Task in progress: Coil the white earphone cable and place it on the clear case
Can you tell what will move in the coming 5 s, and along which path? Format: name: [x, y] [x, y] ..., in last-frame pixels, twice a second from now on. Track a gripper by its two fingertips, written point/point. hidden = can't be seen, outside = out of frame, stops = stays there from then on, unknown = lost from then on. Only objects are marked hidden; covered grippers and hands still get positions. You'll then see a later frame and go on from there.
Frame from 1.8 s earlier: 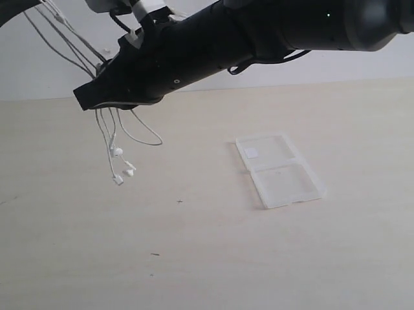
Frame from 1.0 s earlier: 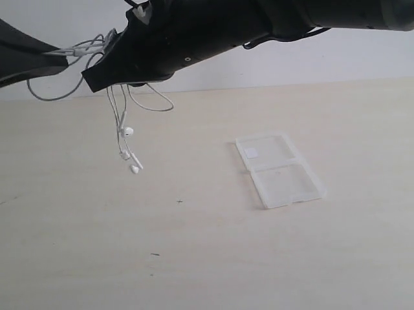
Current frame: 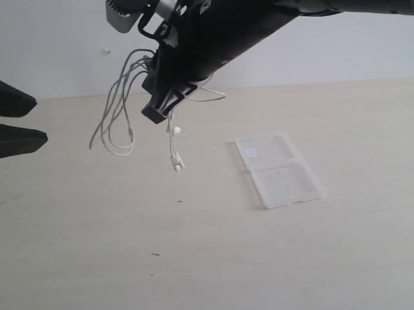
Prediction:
white earphone cable: [146, 107] [207, 96] [255, 94] [249, 110] [259, 112] [264, 112] [269, 134] [282, 150] [287, 150] [287, 156] [287, 159]
robot's left gripper: [29, 105]/[41, 143] [33, 126]/[33, 126] [34, 135]/[34, 135] [42, 143]/[43, 144] [43, 140]/[44, 140] [45, 134]/[46, 134] [46, 133]/[46, 133] [46, 132]/[46, 133] [50, 128]/[50, 129] [65, 125]/[66, 126] [122, 116]/[122, 117]
robot's right gripper: [150, 89]/[151, 88] [209, 68]/[209, 67] [274, 63]/[275, 62] [259, 92]/[259, 91] [279, 98]/[279, 97] [281, 99]/[282, 98] [278, 126]/[279, 126] [297, 135]/[298, 134] [304, 129]/[304, 128] [304, 140]/[304, 139] [305, 147]/[306, 147]

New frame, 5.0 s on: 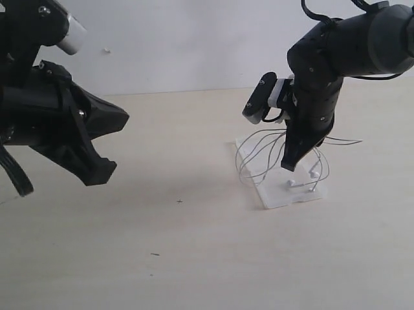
white earphone cable: [287, 159] [283, 166] [282, 172] stops
robot's left gripper: [122, 116]/[122, 117] [120, 109]/[120, 109] [119, 117]/[119, 117] [102, 108]/[103, 108] [97, 99]/[97, 100] [97, 100]/[98, 101] [97, 100]/[98, 101] [97, 98]/[98, 98] stops
robot's right gripper: [305, 147]/[306, 147] [300, 157]/[306, 144] [292, 150]/[305, 135] [327, 107]/[327, 107] [332, 138]/[333, 138] [333, 159]/[333, 159] [326, 172]/[326, 172] [317, 157]/[317, 157] [328, 166]/[329, 166] [309, 169]/[309, 169] [288, 149]/[288, 149]

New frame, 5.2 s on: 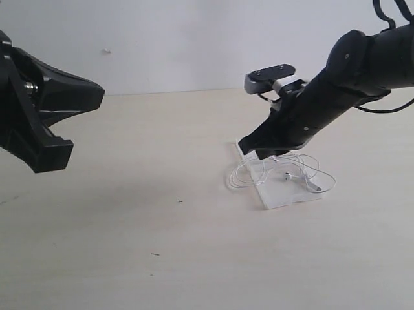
white earphone cable: [281, 173] [281, 173] [281, 173] [281, 173] [282, 173] [288, 172] [290, 172] [291, 172] [293, 173] stops
robot's right gripper: [260, 155]/[260, 155] [243, 180]/[258, 164] [229, 192]/[243, 174] [228, 190]/[241, 171] [234, 196]/[240, 187] [247, 174]/[247, 173] [267, 181]/[267, 180] [274, 183]/[277, 180] [273, 188]/[288, 171] [286, 184]/[301, 167] [304, 157]/[317, 147]

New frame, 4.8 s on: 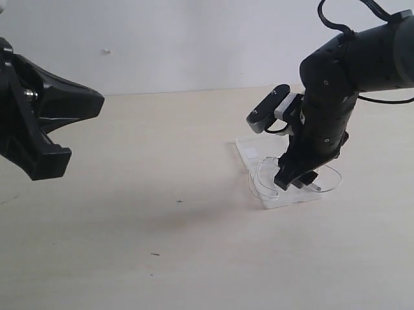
robot's left gripper: [97, 101]/[97, 102] [78, 80]/[79, 81] outside outside outside outside outside outside outside outside outside
robot's right gripper: [295, 185]/[317, 160] [324, 115]/[325, 115] outside outside stops

